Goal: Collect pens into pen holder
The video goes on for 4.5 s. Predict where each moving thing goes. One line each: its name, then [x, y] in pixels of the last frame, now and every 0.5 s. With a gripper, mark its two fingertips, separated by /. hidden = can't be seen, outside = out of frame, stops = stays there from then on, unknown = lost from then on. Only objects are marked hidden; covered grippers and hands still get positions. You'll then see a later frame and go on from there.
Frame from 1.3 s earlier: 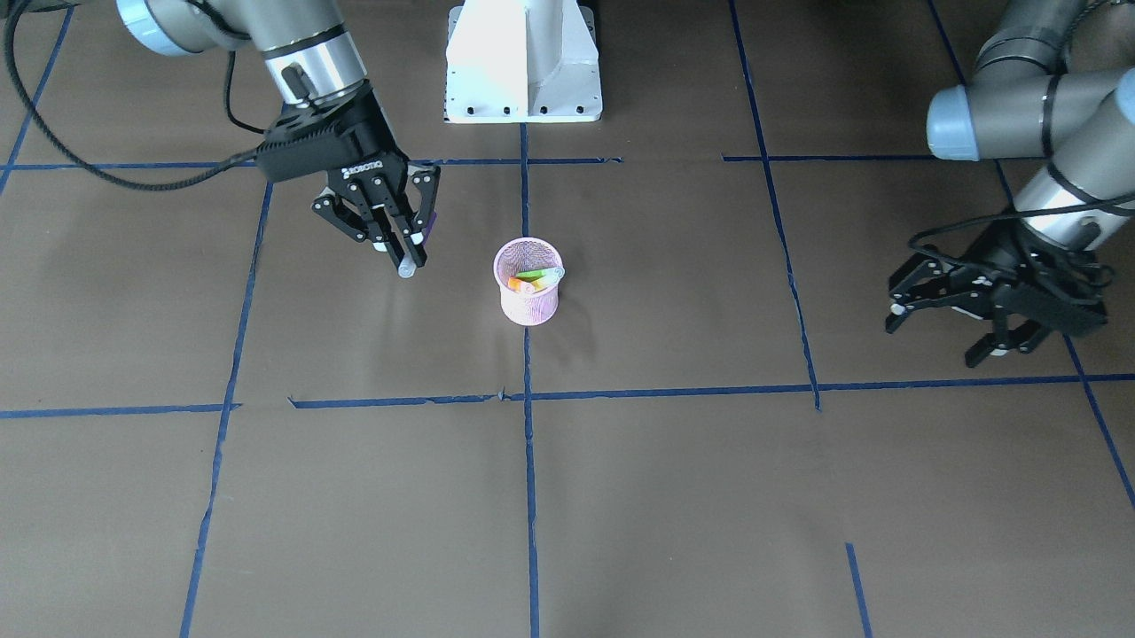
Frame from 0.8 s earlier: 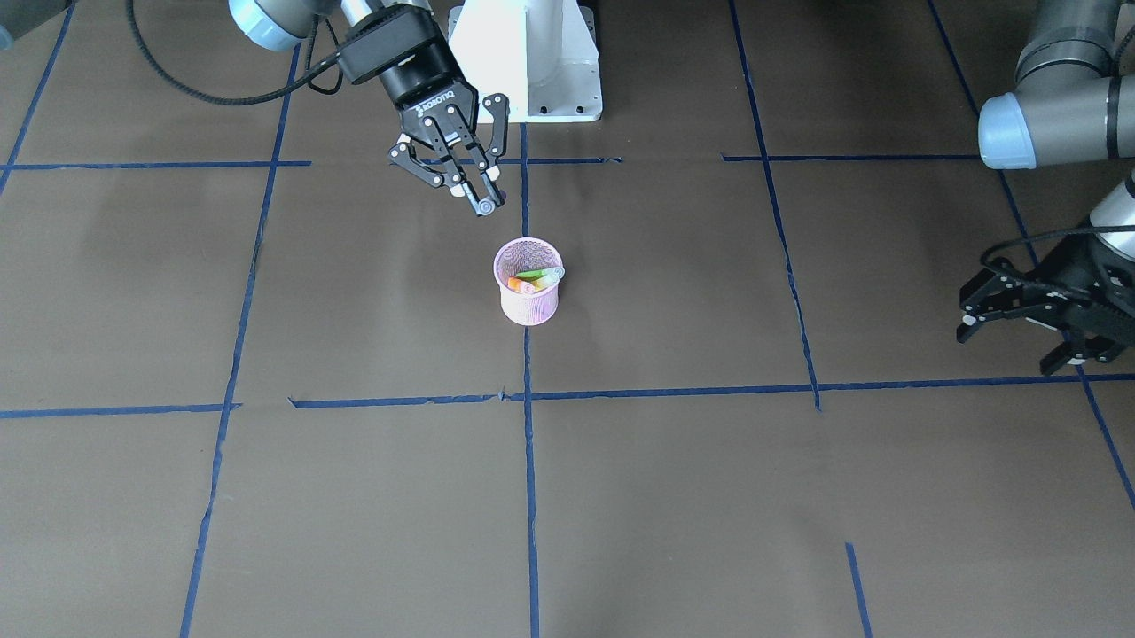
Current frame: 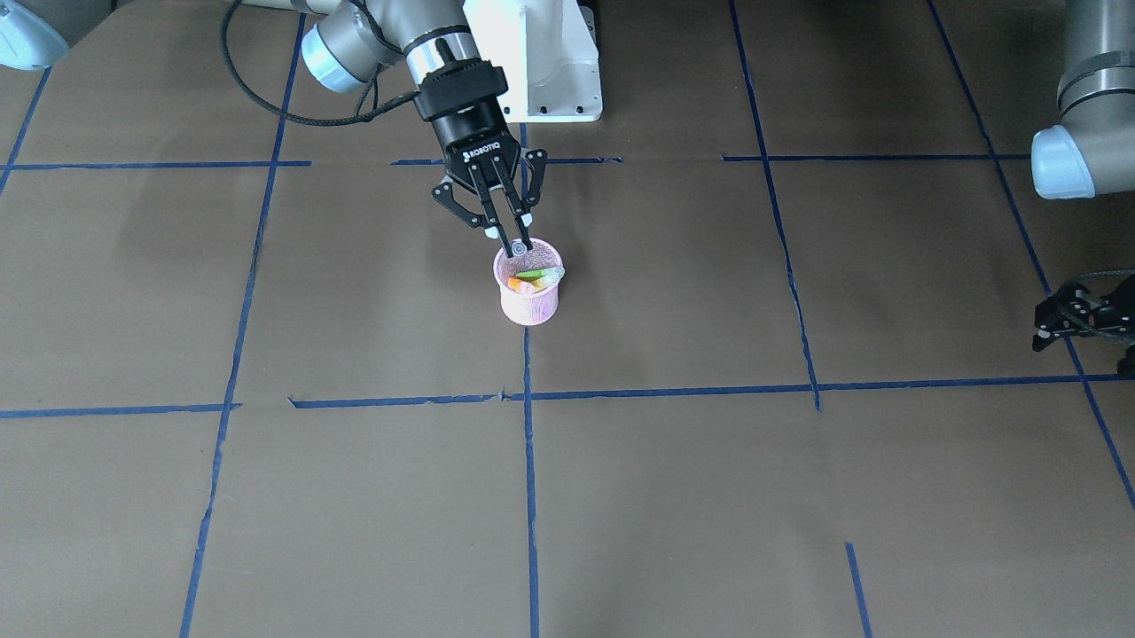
purple pen: [505, 223] [513, 245] [521, 267] [528, 288] stops
robot's left gripper: [1119, 370]/[1041, 346] [1121, 372]/[1043, 347] [1123, 373]/[1046, 349] outside/[1086, 350] outside outside outside outside outside outside
robot's right gripper: [535, 256]/[520, 261] [540, 274]/[527, 280] [563, 244]/[518, 265] [524, 227]/[453, 257] [309, 334]/[222, 344] outside outside outside outside outside

